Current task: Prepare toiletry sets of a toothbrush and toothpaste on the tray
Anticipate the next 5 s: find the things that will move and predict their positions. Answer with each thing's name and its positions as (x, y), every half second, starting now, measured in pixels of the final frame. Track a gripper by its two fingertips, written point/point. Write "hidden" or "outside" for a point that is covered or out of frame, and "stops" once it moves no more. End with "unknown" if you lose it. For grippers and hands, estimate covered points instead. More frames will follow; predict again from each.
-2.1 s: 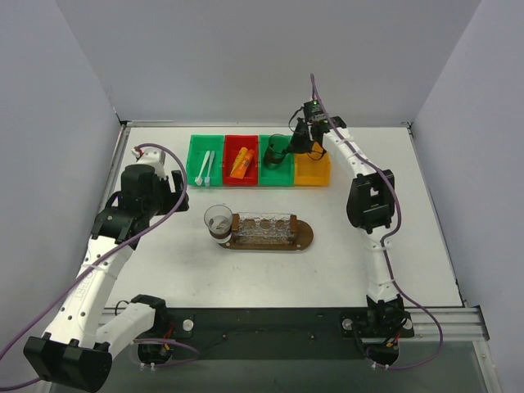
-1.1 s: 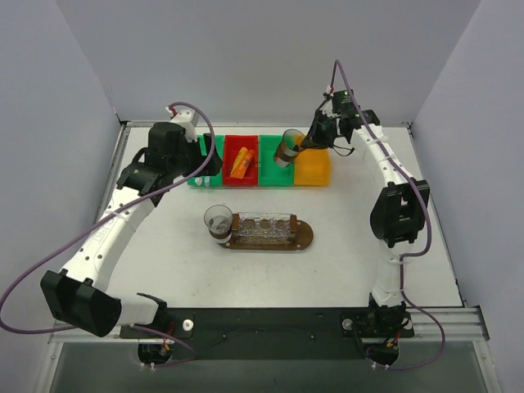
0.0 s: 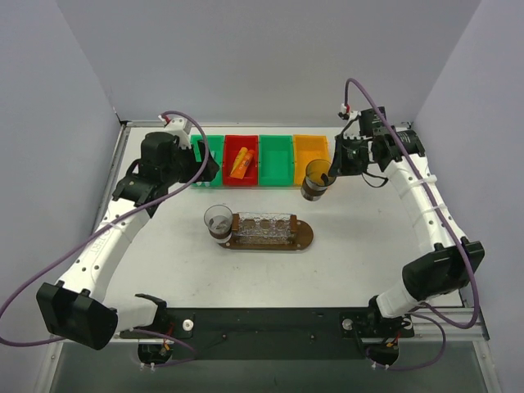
clear cup with brown band: (317, 180) (316, 209) (313, 222) (313, 224) stops
robot's left gripper: (194, 167)/(219, 166) (193, 171)/(217, 170) (187, 172)/(212, 171) (186, 175)/(212, 175) stops
robot's right gripper: (329, 173)/(329, 173) (326, 207)/(326, 207) (327, 218)/(327, 218) (323, 219)/(323, 219) (321, 219)/(321, 219) (320, 221)/(320, 221) (319, 221)/(319, 221) (318, 219)/(320, 219) (317, 218)/(323, 218) stops

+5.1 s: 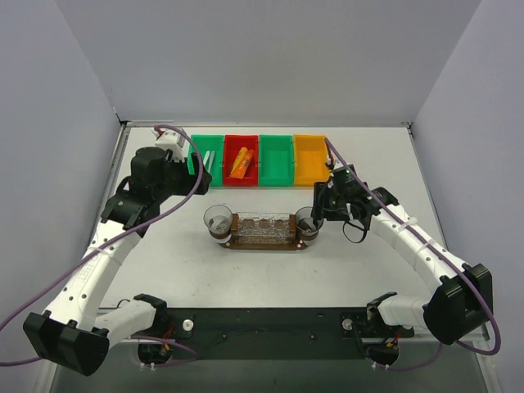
robot's left gripper: (186, 176)/(211, 177) (214, 162)/(237, 168) (232, 156)/(247, 162) (233, 169)/(247, 175) (232, 170)/(246, 175) (234, 169)/(247, 174) (238, 170)/(245, 172) (234, 167)/(246, 171) stops
robot's right gripper: (313, 215)/(326, 215) (314, 179)/(327, 179) (332, 171)/(344, 173) (328, 167)/(340, 169) (328, 166)/(340, 169) (327, 168)/(338, 171) (325, 169)/(336, 173) (324, 171)/(335, 174) (324, 170)/(335, 173) (323, 170)/(334, 173) (326, 167)/(337, 171)

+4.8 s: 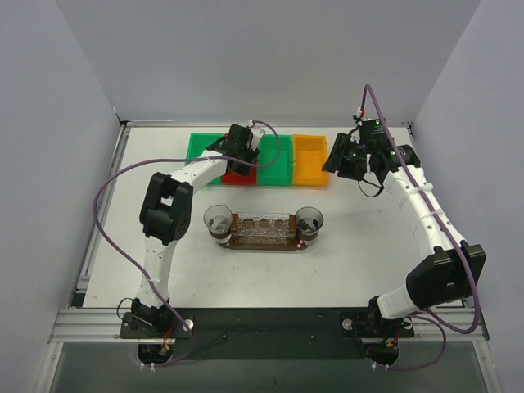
orange toothpaste tube: hidden hidden hidden hidden hidden (237, 139) (243, 163) (249, 177) (251, 182) stops
robot's left gripper: (233, 163)/(245, 170) (233, 163)/(241, 168) (229, 159)/(234, 162) (230, 159)/(231, 160) (229, 158)/(229, 158) (224, 144)/(224, 144) (226, 169)/(226, 169) (236, 188)/(236, 188) stops
robot's right gripper: (325, 169)/(336, 172) (325, 168)/(336, 172) (324, 168)/(335, 172) (324, 167)/(334, 170) (324, 164)/(334, 168) (317, 145)/(327, 149) (277, 165)/(285, 168) (268, 171)/(274, 175) (268, 172)/(272, 175) (265, 174)/(269, 177) (266, 171)/(268, 173)

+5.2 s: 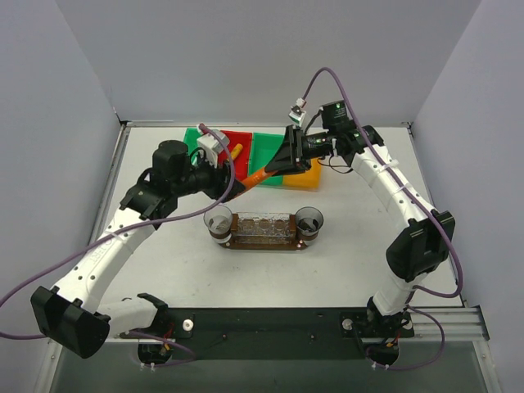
orange toothpaste tube: (255, 179) (269, 161) (270, 143) (253, 152) (244, 162) (239, 168) (237, 171) (241, 172) (252, 170) (253, 166) (265, 151)
robot's left gripper: (233, 178)/(246, 187) (210, 147)/(225, 143) (217, 154)/(225, 137) (243, 166)/(249, 145) (245, 163)/(246, 155) (239, 158)/(239, 158) (240, 142)/(240, 142) (251, 136)/(251, 136) (263, 131)/(263, 131) (262, 122)/(268, 121) (226, 120)/(239, 123)
robot's right gripper: (267, 170)/(270, 172) (286, 153)/(290, 154) (279, 142)/(284, 140) (259, 151)/(265, 148) (247, 165)/(252, 161) (245, 176)/(250, 171) (254, 188)/(271, 175) (252, 172)/(262, 169) (244, 169)/(247, 169) (246, 165)/(247, 166) (261, 155)/(262, 156)

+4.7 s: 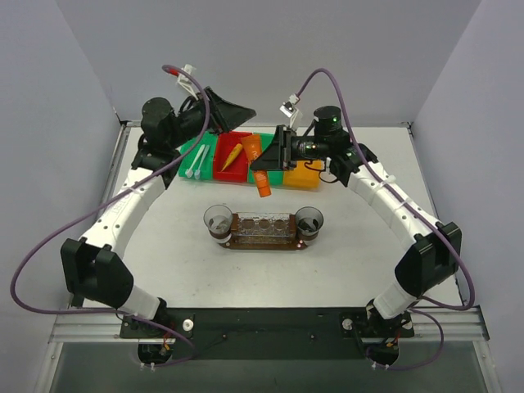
orange toothpaste tube: (258, 165) (269, 142) (258, 139) (252, 147) (263, 186) (269, 205) (277, 206) (288, 200) (287, 201) (281, 207) (280, 211)
robot's left gripper: (244, 112)/(254, 110) (240, 144)/(250, 151) (262, 163)/(269, 168) (263, 171)/(266, 173) (262, 214)/(264, 219) (264, 235)/(265, 241) (264, 237)/(265, 243) (258, 214)/(267, 227) (211, 183)/(231, 188) (207, 184)/(227, 188) (206, 184)/(226, 188)
robot's right gripper: (252, 167)/(253, 167) (263, 142)/(265, 142) (253, 137)/(255, 137) (244, 144)/(252, 143) (272, 165)/(281, 164) (271, 193)/(276, 192) (273, 198)/(274, 198) (284, 192)/(284, 192) (288, 196)/(288, 196) (280, 197)/(280, 197) (278, 204)/(278, 204)

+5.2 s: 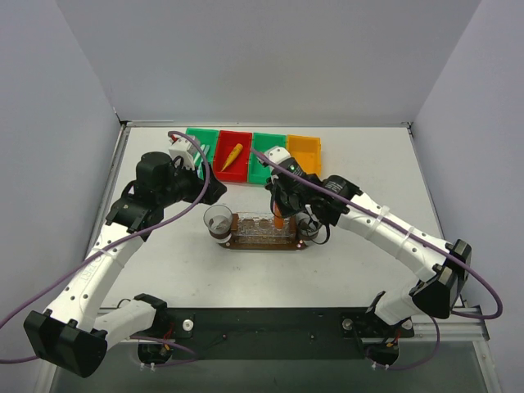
robot's left gripper: (206, 184)/(226, 188) (206, 184)/(226, 188) (206, 184)/(226, 188) (206, 184)/(226, 188) (207, 185)/(227, 188) (207, 185)/(227, 188) (207, 185)/(227, 188) (212, 166)/(231, 169) (227, 149)/(237, 151) (226, 159)/(236, 163) (225, 158)/(235, 162)
robot's right gripper: (278, 203)/(278, 203) (278, 205)/(278, 205) (279, 208)/(279, 208) (277, 209)/(277, 209) (277, 212)/(277, 212) (275, 214)/(278, 212) (270, 216)/(283, 208) (284, 182)/(300, 178) (302, 170)/(315, 169) (309, 171)/(323, 170) (314, 174)/(328, 174)

